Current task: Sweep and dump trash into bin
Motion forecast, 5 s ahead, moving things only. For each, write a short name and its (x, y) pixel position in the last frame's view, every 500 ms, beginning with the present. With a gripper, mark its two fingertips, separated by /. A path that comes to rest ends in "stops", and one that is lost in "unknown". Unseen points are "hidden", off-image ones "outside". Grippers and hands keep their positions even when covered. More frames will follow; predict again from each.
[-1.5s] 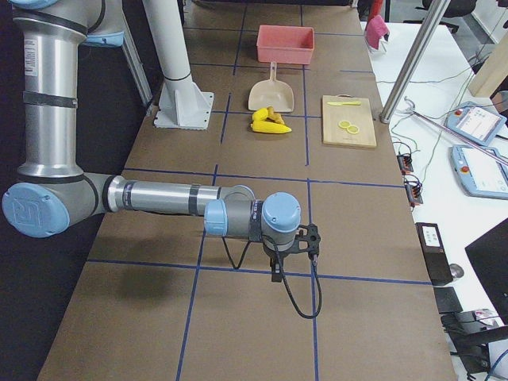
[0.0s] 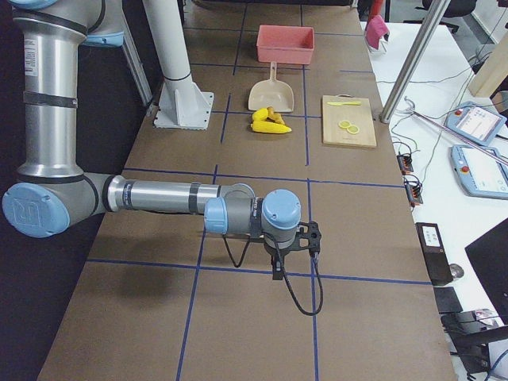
robot's left gripper: outside outside outside/(288, 5) (294, 5)/(285, 11) (296, 18)/(285, 23) (298, 22)/(285, 26) stops
robot's right gripper: (277, 244)/(277, 272) (280, 238)/(282, 267) (287, 230)/(290, 258) (290, 220)/(292, 248) (276, 198)/(274, 224) (262, 202)/(258, 226) (250, 210)/(246, 233) (246, 219)/(242, 241) (242, 219)/(237, 240) (236, 221)/(230, 242) (235, 223)/(231, 240)

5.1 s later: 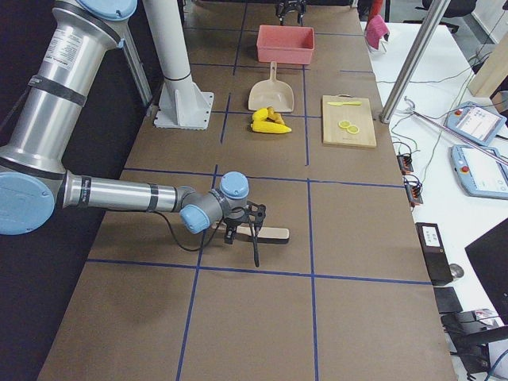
beige hand brush with black bristles: (253, 233) (254, 231) (255, 230) (257, 225) (261, 213) (267, 197) (271, 186) (272, 182) (273, 180) stops
robot's left gripper: (298, 26)/(282, 28) (298, 26)/(282, 29) (298, 27)/(282, 29) (293, 36)/(277, 37) (285, 49)/(268, 48) (286, 64)/(269, 64) (286, 72)/(270, 72) (282, 76)/(266, 76) (281, 77)/(265, 76) (281, 75)/(270, 75) (281, 73)/(276, 73)
robot's right gripper: (236, 223)/(231, 240) (235, 226)/(232, 237) (235, 227)/(233, 234) (238, 218)/(236, 225) (241, 211)/(240, 217) (246, 192)/(245, 198) (253, 181)/(253, 187) (254, 179)/(253, 184) (254, 175)/(253, 180) stops

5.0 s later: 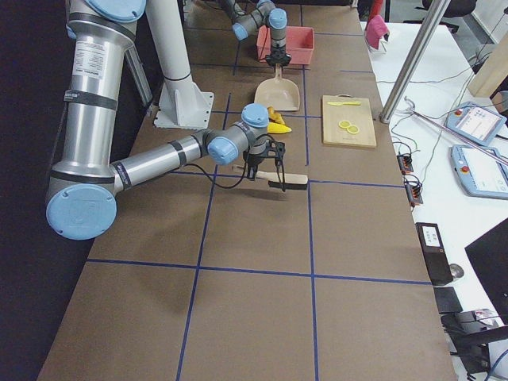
beige hand brush with black bristles: (273, 178) (271, 167) (269, 157) (266, 146) (261, 136) (257, 136) (255, 133) (253, 130) (252, 126) (252, 119) (252, 112)
beige dustpan: (277, 90) (273, 91) (269, 92) (267, 92) (267, 93) stops
yellow toy corn cob: (271, 128) (271, 128) (271, 128) (271, 128) (271, 128) (271, 128) (271, 127) (271, 125) (271, 124) (271, 116) (271, 110)
yellow toy potato: hidden hidden hidden hidden (260, 115) (260, 115) (260, 115) (260, 115) (260, 114) (259, 107) (259, 101)
tan toy ginger root: (275, 116) (275, 116) (275, 116) (275, 116) (275, 116) (275, 116) (275, 116) (275, 115) (275, 115) (279, 107) (281, 101)
robot's left gripper: (281, 73)/(276, 73) (280, 70)/(274, 71) (272, 73)/(267, 73) (271, 74)/(265, 73) (272, 75)/(266, 74) stops
robot's right gripper: (254, 174)/(253, 179) (252, 165)/(251, 170) (250, 155)/(249, 160) (249, 139)/(248, 143) (245, 132)/(244, 136) (242, 133)/(241, 137) (235, 136)/(234, 139) (235, 133)/(235, 136) (236, 126)/(235, 129) (236, 118)/(236, 121) (237, 112)/(237, 116)

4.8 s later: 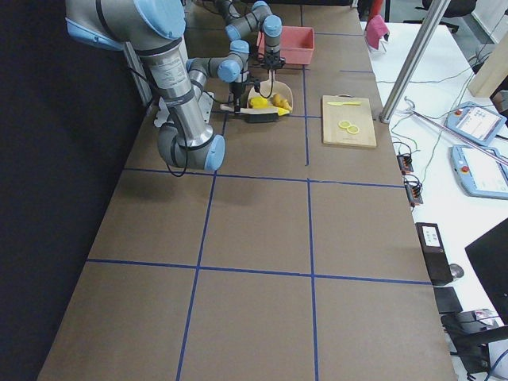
beige hand brush with black bristles: (252, 113) (253, 110) (254, 106) (255, 103) (255, 103) (256, 103) (256, 102) (261, 98) (267, 93) (273, 98) (279, 106)
beige dustpan: (271, 94) (271, 94) (271, 94) (271, 94) (271, 94) (270, 94) (269, 94) (270, 95) (271, 95) (276, 91) (282, 85)
yellow toy corn cob: (271, 111) (271, 107) (271, 103) (271, 99) (271, 100) (270, 100) (270, 102) (271, 102) (271, 102) (276, 99) (282, 94)
yellow toy potato: (259, 102) (261, 98) (262, 94) (264, 90) (264, 92) (263, 94) (261, 94) (261, 96) (261, 98) (266, 95) (274, 89)
robot's right gripper: (236, 113)/(236, 116) (238, 112)/(238, 115) (238, 107)/(238, 110) (239, 103)/(239, 106) (240, 104)/(240, 107) (239, 106)/(240, 109) (240, 104)/(240, 107) (242, 100)/(243, 103) (249, 93)/(249, 97) (259, 100)/(259, 104) (264, 109)/(264, 113)

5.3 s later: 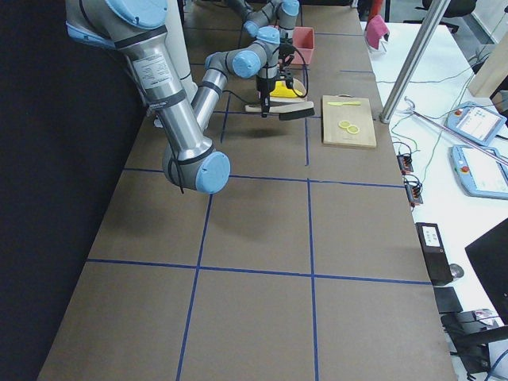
beige hand brush with black bristles: (283, 110) (284, 122) (285, 134) (280, 158) (275, 171) (270, 185) (265, 198) stops
beige dustpan: (285, 82) (294, 56) (302, 30) (302, 11) (300, 7) (298, 4) (296, 0) (295, 2) (294, 4) (291, 3) (287, 1)
yellow toy corn cob: (286, 92) (295, 63) (303, 34) (306, 13) (302, 9) (298, 6) (295, 3) (294, 6) (294, 10) hidden hidden
yellow toy potato: (278, 87) (284, 57) (289, 29) (291, 11) (289, 8) (286, 5) (283, 2) (283, 3) (283, 5) (279, 21) (274, 41)
tan toy ginger root: hidden hidden hidden hidden hidden hidden hidden hidden (298, 2) (296, 21) (294, 47)
robot's left gripper: (280, 74)/(275, 74) (283, 57)/(277, 57) (287, 26)/(281, 27) (285, 7)/(280, 8) outside outside outside outside outside outside outside
robot's right gripper: (264, 113)/(264, 117) (265, 121)/(266, 125) (265, 136)/(266, 140) (258, 160)/(259, 164) (248, 183)/(249, 188) (245, 195)/(245, 200) stops

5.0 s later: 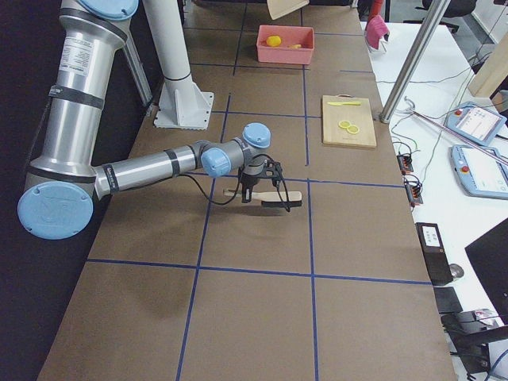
beige hand brush with black bristles: (265, 198) (265, 203) (264, 208) (262, 212) (259, 216) (254, 215) stops
beige dustpan: (287, 1) (287, 4) (287, 5) (287, 6) (287, 7) (289, 8) (289, 16) (289, 26) (286, 44) (282, 63) (280, 74)
robot's left gripper: outside outside outside outside outside outside outside (284, 9)/(279, 11) (287, 35)/(281, 36) (285, 49)/(279, 49) (282, 64)/(276, 64)
robot's right gripper: (245, 196)/(245, 202) (245, 199)/(244, 205) (242, 206)/(241, 212) (240, 210)/(239, 216) (240, 212)/(239, 218) (240, 211)/(239, 221) (247, 199)/(245, 220) (271, 190)/(269, 212) (284, 189)/(281, 212) (289, 196)/(291, 221) (291, 202)/(295, 227)

